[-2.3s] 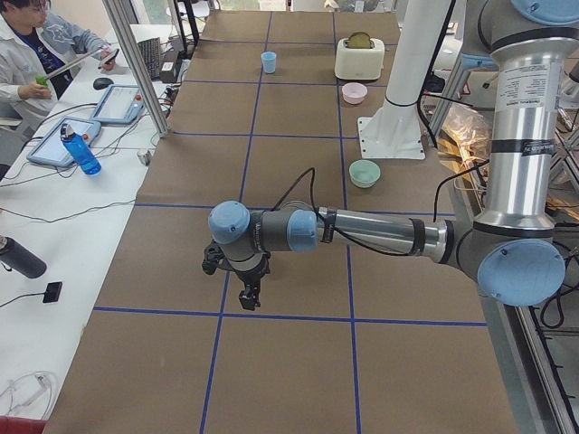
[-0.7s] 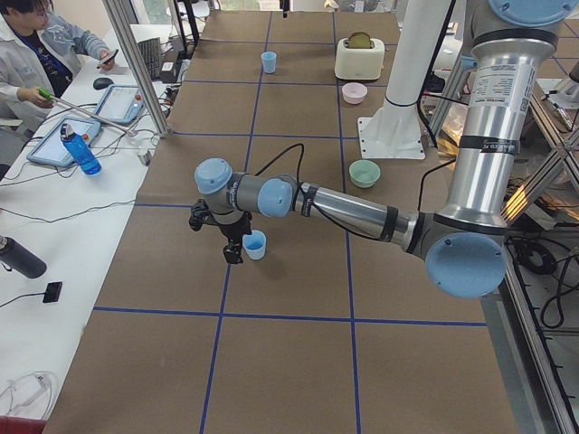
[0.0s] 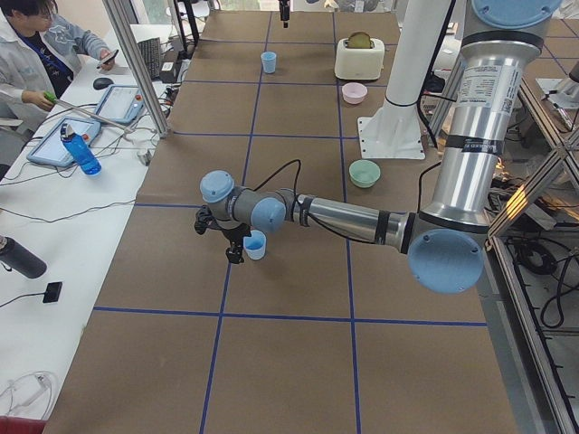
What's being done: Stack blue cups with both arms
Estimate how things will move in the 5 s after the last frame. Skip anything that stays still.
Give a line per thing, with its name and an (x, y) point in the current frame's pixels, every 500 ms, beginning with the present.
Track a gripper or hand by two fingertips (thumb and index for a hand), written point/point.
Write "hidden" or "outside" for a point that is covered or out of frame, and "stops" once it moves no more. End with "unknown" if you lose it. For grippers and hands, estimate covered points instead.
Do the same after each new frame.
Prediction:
light blue cup: (255, 245) (255, 245) (255, 244) (256, 241) (257, 238) (253, 219) (251, 182) (259, 149) (267, 135) (275, 131) (283, 127)
reacher stick with green handle: (90, 115) (89, 104) (89, 97) hidden hidden hidden hidden hidden hidden hidden hidden
hand on the left: (50, 97)/(55, 102) (51, 99)/(55, 104) (54, 95)/(58, 99) (62, 78)/(66, 79) (70, 61)/(74, 59) (74, 48)/(78, 43) (75, 44)/(78, 40) (76, 46)/(79, 42) stops
robot's left gripper: (242, 261)/(249, 237) (240, 257)/(247, 235) (243, 257)/(249, 237) (250, 257)/(254, 241) (253, 252)/(255, 246) (252, 228)/(252, 227) (249, 184)/(249, 184) (258, 151)/(258, 151) (267, 136)/(267, 136) (278, 131)/(278, 130) (283, 130)/(283, 130)
robot's right gripper: (285, 27)/(282, 20) (280, 29)/(276, 22) (275, 31)/(271, 25) (272, 35)/(268, 29) (270, 39)/(266, 32) (267, 42)/(264, 36) (267, 46)/(264, 39) (269, 49)/(265, 42) (269, 51)/(265, 45) (267, 55)/(264, 49) (266, 57)/(264, 52)

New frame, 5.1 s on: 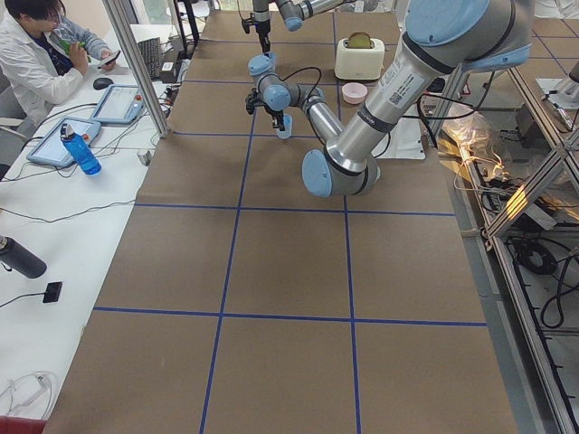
light blue cup: (269, 62) (269, 62) (269, 62) (266, 62) (262, 59) (260, 59) (267, 72) (277, 91) (285, 109) (286, 111) (286, 117)
robot's left gripper: (283, 131)/(283, 130) (284, 131)/(284, 131) (285, 131)/(285, 131) (284, 132)/(285, 127) (279, 134)/(281, 119) (269, 140)/(273, 123) (255, 158)/(261, 140) (245, 181)/(256, 162) (246, 193)/(257, 174) stops
robot's right gripper: (266, 57)/(264, 53) (266, 57)/(265, 56) (265, 57)/(265, 57) (263, 58)/(263, 57) (259, 55)/(259, 55) (258, 54)/(257, 54) (267, 69)/(267, 69) (277, 90)/(277, 90) (283, 103)/(283, 103) (285, 107)/(285, 106) (284, 108)/(284, 107)

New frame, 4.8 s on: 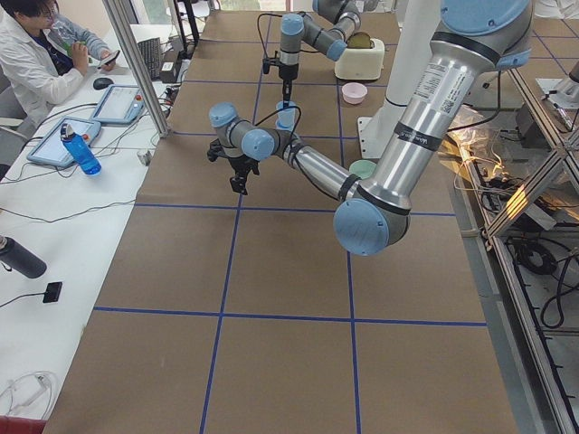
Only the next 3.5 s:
light blue cup: (286, 113) (285, 123) stops
robot's left gripper: (246, 194)/(257, 176) (246, 194)/(257, 176) (243, 194)/(254, 176) (228, 211)/(241, 191) (216, 241)/(231, 219) (214, 272)/(230, 245) (219, 298)/(234, 268) (232, 313)/(245, 282)
robot's right gripper: (284, 108)/(284, 107) (283, 108)/(283, 107) (275, 102)/(276, 93) (259, 74)/(260, 64) (254, 39)/(257, 28) (269, 16)/(271, 7) (281, 6)/outside outside

